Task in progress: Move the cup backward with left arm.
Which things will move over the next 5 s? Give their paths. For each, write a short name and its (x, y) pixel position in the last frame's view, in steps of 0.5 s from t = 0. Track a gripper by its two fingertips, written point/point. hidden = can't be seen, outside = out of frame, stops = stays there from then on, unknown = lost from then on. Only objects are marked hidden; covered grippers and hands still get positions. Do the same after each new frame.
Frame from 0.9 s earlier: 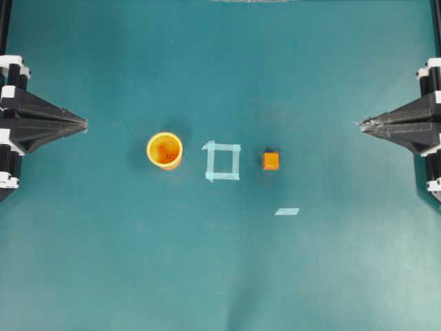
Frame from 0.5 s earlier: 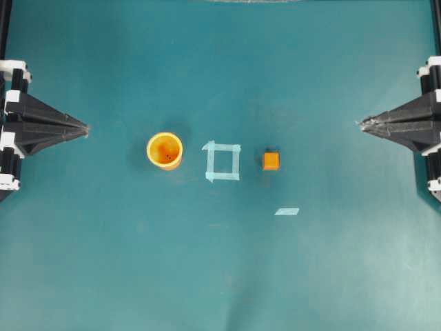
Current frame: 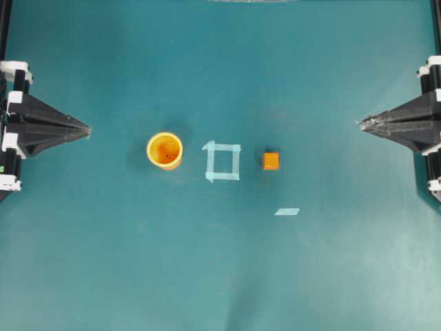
orange cup: (165, 151) (165, 151) (165, 151) (165, 151) (166, 151) (168, 152) (172, 150) (174, 150) (175, 121) (176, 79) (164, 34)
robot's left gripper: (88, 125)/(87, 132) (103, 117)/(102, 142) (115, 115)/(114, 162) (128, 115)/(131, 157) (153, 135)/(154, 174) (169, 136)/(170, 175) (184, 133)/(185, 172) (187, 135)/(188, 169) (185, 110)/(190, 143) (185, 60)/(196, 92) (167, 16)/(184, 43)
robot's right gripper: (372, 132)/(370, 114) (373, 130)/(371, 111) (375, 128)/(373, 109) (379, 126)/(378, 107) (383, 125)/(381, 106) (384, 125)/(382, 105) (384, 125)/(382, 105) (384, 125)/(382, 106) (385, 123)/(384, 104) stops

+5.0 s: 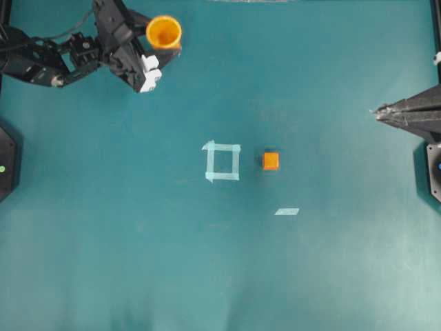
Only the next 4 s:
orange cup: (164, 33) (156, 9) (154, 0) stops
robot's left gripper: (167, 14)/(184, 41) outside/(176, 16) outside/(175, 1) stops

